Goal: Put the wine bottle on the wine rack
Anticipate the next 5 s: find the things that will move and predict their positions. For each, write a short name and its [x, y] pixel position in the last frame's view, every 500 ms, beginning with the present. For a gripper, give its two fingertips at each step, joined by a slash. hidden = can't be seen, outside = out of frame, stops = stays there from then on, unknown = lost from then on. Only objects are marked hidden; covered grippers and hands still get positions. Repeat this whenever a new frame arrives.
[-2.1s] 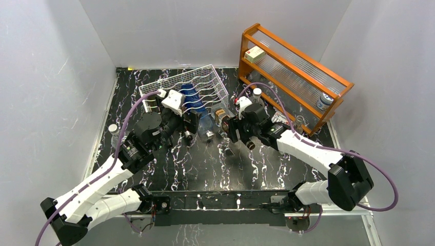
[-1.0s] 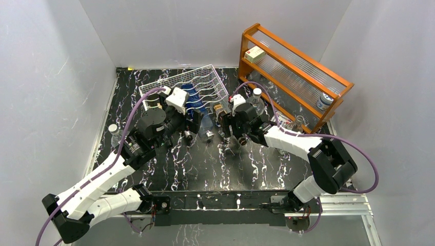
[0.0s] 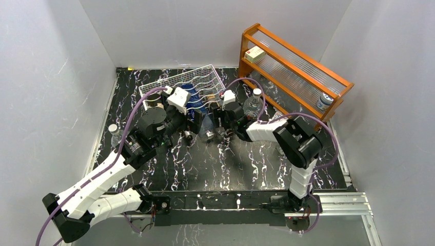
square bottle with gold label: [217, 111] [213, 106] [213, 105] [212, 104] [213, 105] [215, 106] [216, 107] [215, 105] [215, 105] [214, 102] [213, 101]
robot's right gripper: [214, 118]/[227, 113] [210, 111]/[222, 107] [211, 110]/[223, 106] [209, 108]/[223, 104] [209, 104]/[224, 100] [207, 96]/[223, 90] [216, 104]/[225, 101] [230, 128]/[235, 126] [230, 127]/[233, 126] [228, 122]/[230, 122] [226, 113]/[237, 109]

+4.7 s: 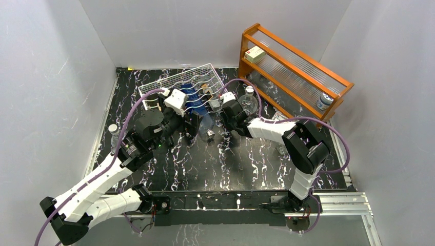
clear bottle with white label: [247, 105] [247, 109] [247, 109] [247, 109] [247, 109] [247, 109] [243, 114] [240, 124] [241, 128] stops
robot's left gripper: [182, 104]/[203, 115] [181, 106]/[202, 116] [180, 111]/[202, 119] [184, 113]/[204, 122] [184, 117]/[204, 126] stops
robot's right gripper: [228, 122]/[230, 122] [227, 112]/[238, 109] [247, 104]/[265, 101] [245, 93]/[262, 92] [241, 93]/[253, 91] [246, 92]/[253, 91] [252, 101]/[259, 100] [245, 119]/[253, 118] [249, 145]/[257, 144] [247, 158]/[255, 157] [245, 158]/[253, 157]

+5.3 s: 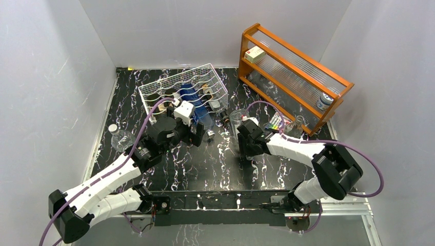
clear bottle with white label: [241, 128] [240, 127] [242, 125] [245, 128] [245, 121] [234, 101] [219, 85] [209, 81] stops
robot's left gripper: [186, 119]/[205, 129] [186, 119]/[205, 129] [186, 119]/[205, 129] [186, 119]/[205, 129] [179, 115]/[200, 123] [167, 106]/[189, 112] [163, 108]/[185, 114] [160, 109]/[183, 115] stops
robot's right gripper: [242, 154]/[252, 152] [241, 150]/[252, 149] [244, 147]/[251, 146] [249, 152]/[257, 150] [249, 144]/[256, 142] [237, 122]/[244, 120] [215, 104]/[222, 102] [213, 100]/[219, 99] [211, 97]/[218, 96] [210, 94]/[220, 92] [210, 86]/[224, 83]

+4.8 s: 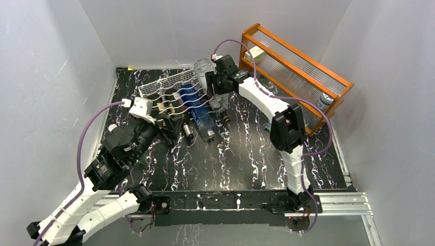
slim clear glass bottle: hidden [288, 139] [288, 139] [288, 139] [288, 139] [288, 139] [275, 139] [255, 141] [237, 145] [233, 146] [230, 146]
robot's left gripper: [160, 110]/[182, 116] [160, 110]/[182, 116] [166, 110]/[188, 116] [174, 110]/[195, 118] [177, 111]/[198, 118] [180, 112]/[200, 119] [184, 113]/[204, 121] [202, 129]/[216, 142] [218, 142]/[227, 157] [223, 145]/[229, 160] [222, 150]/[225, 163]
robot's right gripper: [209, 94]/[220, 91] [214, 80]/[228, 77] [251, 88]/[269, 86] [284, 96]/[303, 99] [291, 112]/[308, 117] [294, 120]/[302, 123] [282, 120]/[291, 120] [256, 122]/[262, 120] [243, 127]/[247, 124] [239, 130]/[241, 126] [238, 128]/[240, 125]

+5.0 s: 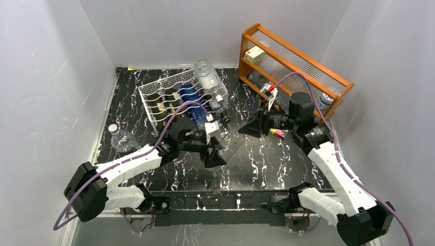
slim clear glass bottle: [230, 146] [229, 143] [227, 131] [223, 122] [219, 120] [218, 124] [216, 125] [216, 124] [221, 119] [214, 105] [199, 96]
robot's left gripper: [223, 149]/[226, 162] [221, 150]/[224, 160] [213, 127]/[216, 140] [206, 110]/[208, 122] [207, 110]/[208, 121] [207, 113]/[207, 123] [209, 115]/[208, 125] [208, 109]/[209, 127] [196, 107]/[205, 129] [166, 90]/[190, 105] [158, 91]/[182, 104]
robot's right gripper: [238, 129]/[241, 125] [238, 127]/[240, 123] [239, 129]/[245, 119] [238, 119]/[247, 108] [225, 128]/[233, 117] [223, 134]/[230, 122] [221, 136]/[225, 127] [223, 133]/[229, 124] [228, 125]/[237, 118] [216, 114]/[226, 109] [193, 105]/[204, 102]

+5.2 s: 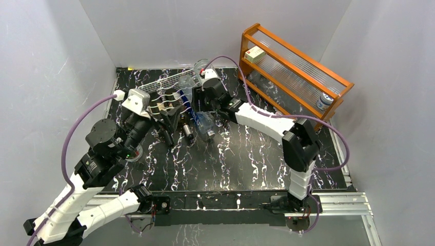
clear bottle with dark label: [126, 145] [126, 145] [126, 145] [126, 145] [126, 145] [126, 145] [126, 145] [126, 145] [134, 150] [157, 160] [178, 166]
robot's left gripper: [158, 91]/[183, 104] [158, 94]/[182, 107] [152, 94]/[177, 107] [151, 93]/[176, 105] [143, 85]/[170, 96] [131, 76]/[160, 89] [115, 73]/[147, 80] [110, 73]/[143, 78] [112, 75]/[145, 79] [111, 75]/[145, 80] [132, 83]/[162, 89]
robot's right gripper: [192, 104]/[204, 102] [189, 100]/[200, 98] [188, 99]/[200, 97] [187, 99]/[202, 95] [183, 93]/[201, 88] [152, 134]/[164, 121] [119, 143]/[131, 128] [112, 140]/[122, 127] [113, 133]/[117, 127] [132, 144]/[135, 137] [158, 154]/[161, 147]

